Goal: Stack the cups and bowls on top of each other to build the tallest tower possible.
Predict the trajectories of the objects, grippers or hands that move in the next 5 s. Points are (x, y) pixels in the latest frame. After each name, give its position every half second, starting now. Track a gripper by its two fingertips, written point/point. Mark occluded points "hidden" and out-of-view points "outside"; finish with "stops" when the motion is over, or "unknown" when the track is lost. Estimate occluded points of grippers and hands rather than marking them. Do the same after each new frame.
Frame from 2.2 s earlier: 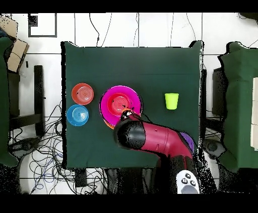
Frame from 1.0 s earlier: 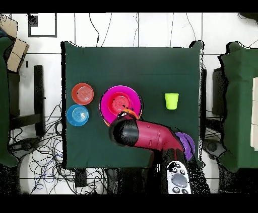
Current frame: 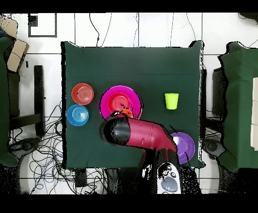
gripper: (124, 116)/(132, 120) (114, 107)/(122, 111) (114, 98)/(122, 102) (126, 98)/(133, 103) (129, 104)/(137, 110) (128, 106)/(136, 111) (128, 107)/(135, 112) (127, 107)/(134, 113) (123, 108)/(130, 113) (122, 105)/(129, 110) (128, 101)/(135, 106)

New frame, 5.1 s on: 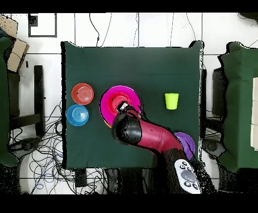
gripper: (129, 102)/(135, 107) (123, 106)/(130, 111) (115, 109)/(123, 113) (115, 109)/(123, 113) (116, 107)/(124, 112) (118, 108)/(126, 113) (118, 113)/(126, 117) (118, 112)/(126, 116) (118, 112)/(125, 116) (117, 115)/(125, 119) (115, 117)/(123, 122)

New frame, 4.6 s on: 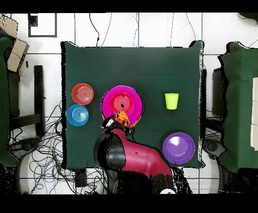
orange cup: (123, 119) (123, 119) (124, 119) (125, 119) (125, 119) (128, 119) (128, 119) (125, 120) (123, 117) (125, 106) (126, 101)
gripper: (117, 115)/(125, 120) (115, 117)/(122, 121) (119, 115)/(126, 120) (122, 115)/(129, 120) (121, 115)/(128, 120) (121, 116)/(126, 119) (122, 118)/(122, 118) (122, 118)/(122, 118) (117, 117)/(117, 117) (122, 103)/(122, 103) (125, 95)/(125, 95)

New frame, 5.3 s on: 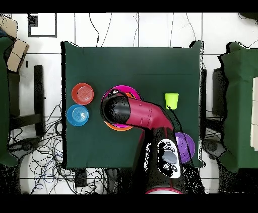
orange cup: (127, 100) (125, 101) (121, 99) stops
gripper: (124, 96)/(124, 96) (126, 97)/(126, 97) (122, 95)/(130, 100) (124, 96)/(131, 101) (125, 99)/(132, 104) (137, 100)/(144, 106) (157, 99)/(162, 107) (171, 108)/(176, 115) (160, 117)/(166, 122) (148, 123)/(155, 126) (150, 126)/(157, 129)

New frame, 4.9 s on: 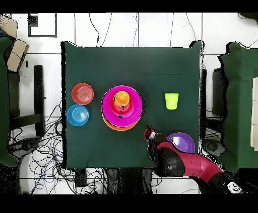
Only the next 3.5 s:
gripper: (148, 125)/(154, 128) (152, 125)/(158, 128) (154, 124)/(160, 127) (155, 124)/(162, 127) (160, 132)/(167, 134) (162, 134)/(169, 136) (160, 129)/(167, 131) (160, 127)/(162, 127)

